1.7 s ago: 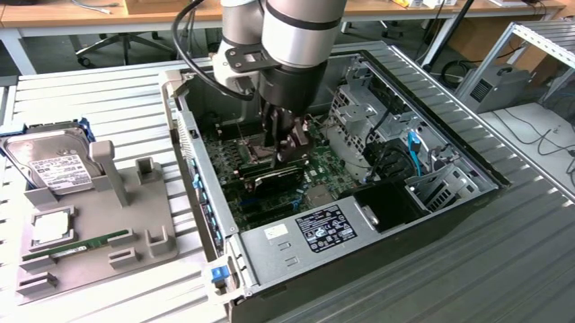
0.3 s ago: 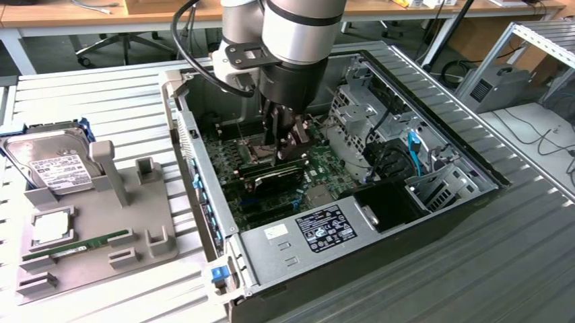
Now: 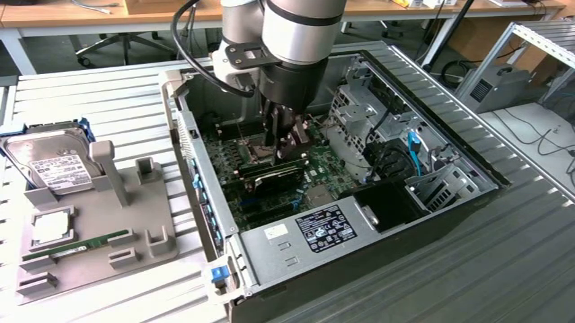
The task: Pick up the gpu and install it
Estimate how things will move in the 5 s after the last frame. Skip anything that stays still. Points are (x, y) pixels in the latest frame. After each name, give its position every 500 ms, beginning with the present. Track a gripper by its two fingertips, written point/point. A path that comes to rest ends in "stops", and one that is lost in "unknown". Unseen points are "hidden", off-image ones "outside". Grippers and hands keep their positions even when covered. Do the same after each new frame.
gripper: (274, 163)/(267, 145) (272, 158)/(269, 150) (271, 156)/(270, 153) (271, 156)/(270, 153) (275, 156)/(273, 152) (279, 155)/(277, 152) (283, 155)/(281, 151) (284, 155)/(282, 151) (276, 156)/(274, 152) (268, 158)/(267, 155) (265, 162)/(263, 158)

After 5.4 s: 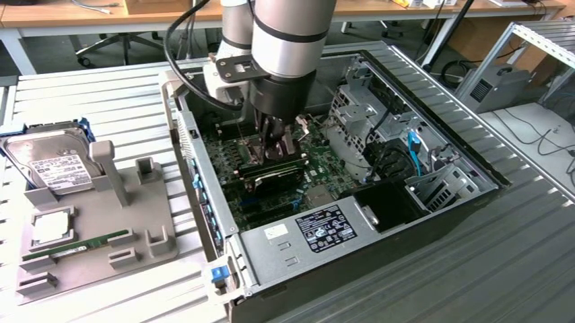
gripper: (263, 165)/(261, 161) (262, 170)/(261, 166) (262, 173)/(261, 170) (262, 173)/(261, 170) (262, 175)/(260, 171) stops

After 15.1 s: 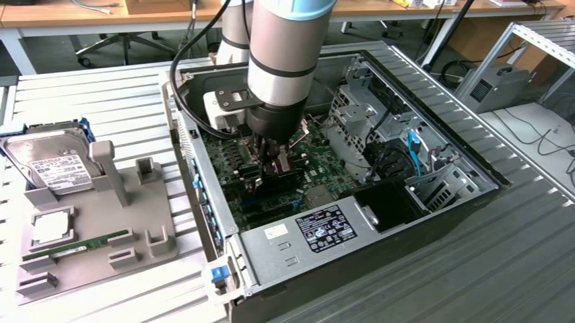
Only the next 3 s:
gripper: (261, 179)/(260, 176) (260, 179)/(259, 175) (259, 178)/(259, 175) (259, 178)/(258, 174) (261, 175)/(260, 171) (264, 171)/(263, 167) (265, 168)/(264, 164)

